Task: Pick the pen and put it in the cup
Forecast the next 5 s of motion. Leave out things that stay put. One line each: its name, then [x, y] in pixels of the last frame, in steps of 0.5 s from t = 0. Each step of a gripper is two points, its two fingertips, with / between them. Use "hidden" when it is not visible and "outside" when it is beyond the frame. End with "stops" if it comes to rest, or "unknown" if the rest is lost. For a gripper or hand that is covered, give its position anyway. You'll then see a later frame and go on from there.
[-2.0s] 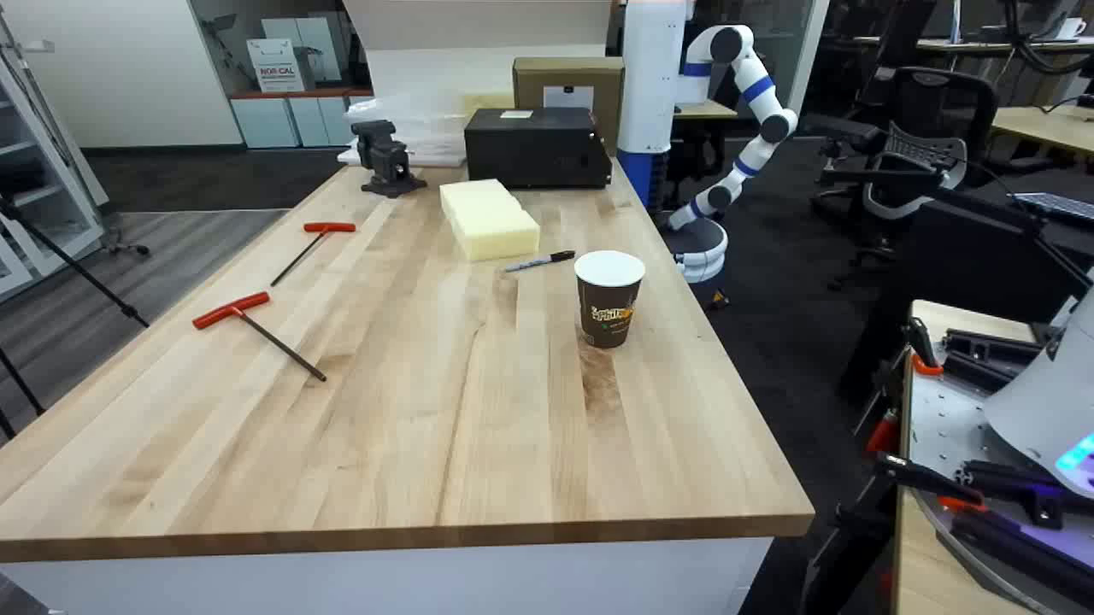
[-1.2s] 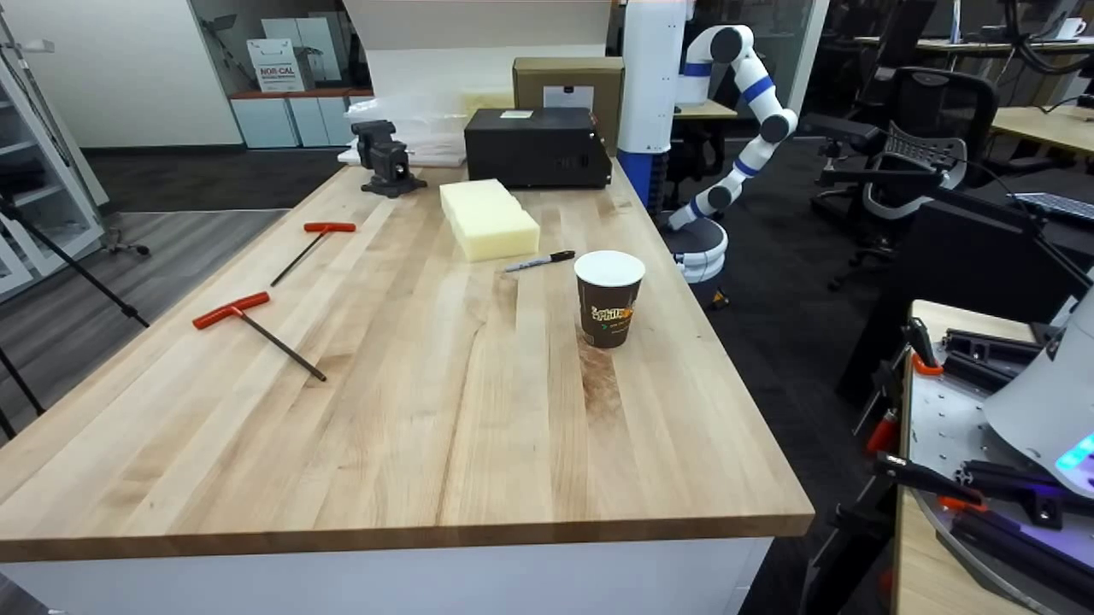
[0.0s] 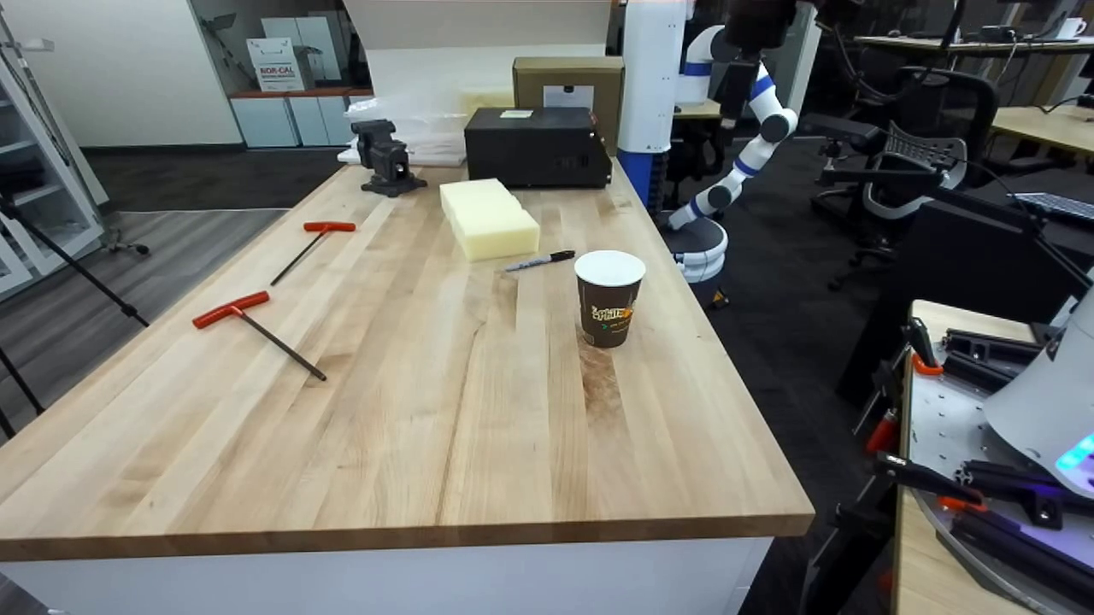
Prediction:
gripper: [730, 126]/[723, 144] [678, 138]/[672, 154] [633, 158]/[636, 174] [602, 185]/[610, 201] [573, 209]/[586, 225] [558, 232]/[574, 247] [552, 249]/[566, 261] [550, 252]/[556, 257] [548, 237]/[548, 238] [547, 226]/[552, 230] [557, 226]/[569, 234]

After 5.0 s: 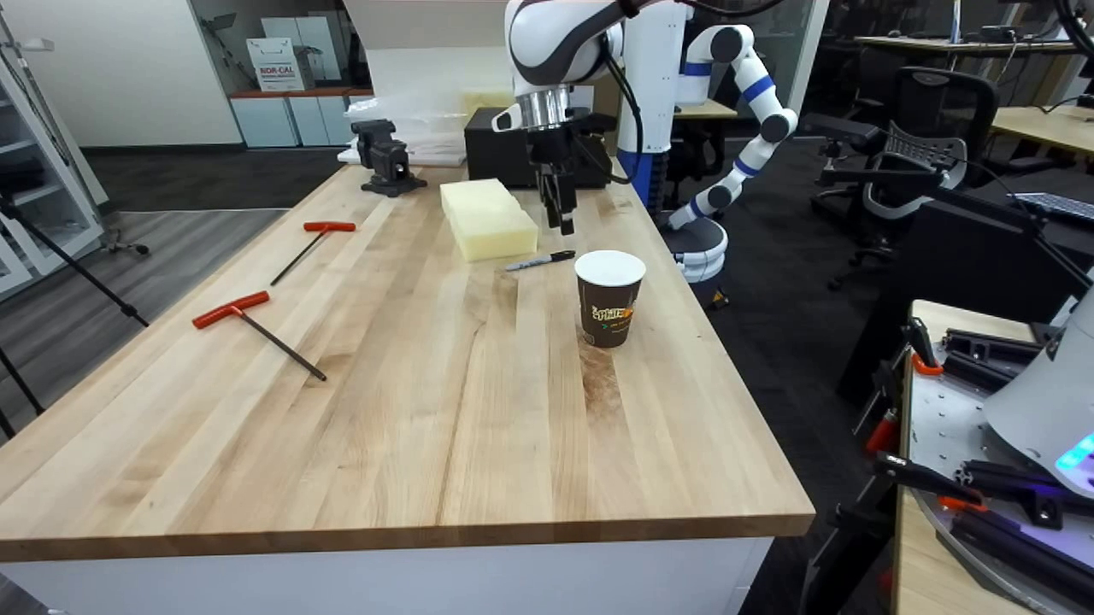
grey marker pen with black cap: [540, 261] [540, 261] [540, 261] [541, 261] [541, 261] [538, 249] [535, 222] [552, 200] [594, 183] [644, 191] [665, 214]
gripper: [557, 226]/[569, 234] [557, 232]/[571, 240] [562, 247]/[573, 254] [565, 254]/[571, 258] [567, 256]/[569, 258] [565, 253]/[567, 255] [557, 228]/[560, 229] [576, 191]/[579, 192] [629, 176]/[632, 177] [684, 180]/[689, 180] [699, 204]/[705, 205]

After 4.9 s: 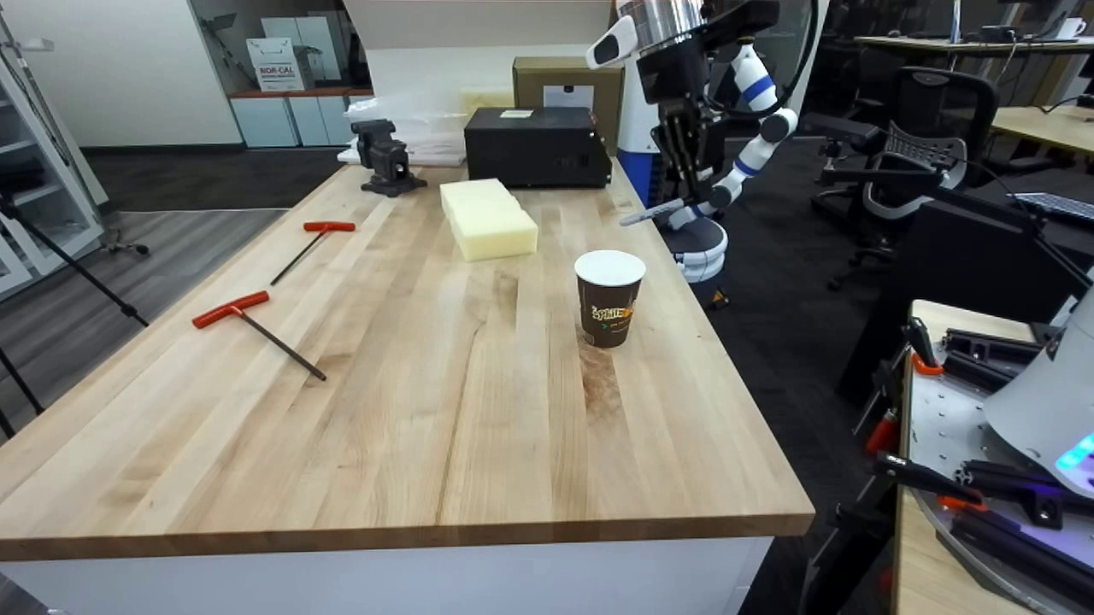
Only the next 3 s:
grey marker pen with black cap: [663, 208] [672, 228] [676, 244] [674, 255] [668, 260] [659, 260] [651, 260]
gripper: [697, 197]/[703, 198] [704, 216]/[711, 217] [707, 225]/[714, 227] [706, 237]/[713, 239] [702, 240]/[709, 242] [694, 241]/[700, 243] [677, 244]/[683, 246]

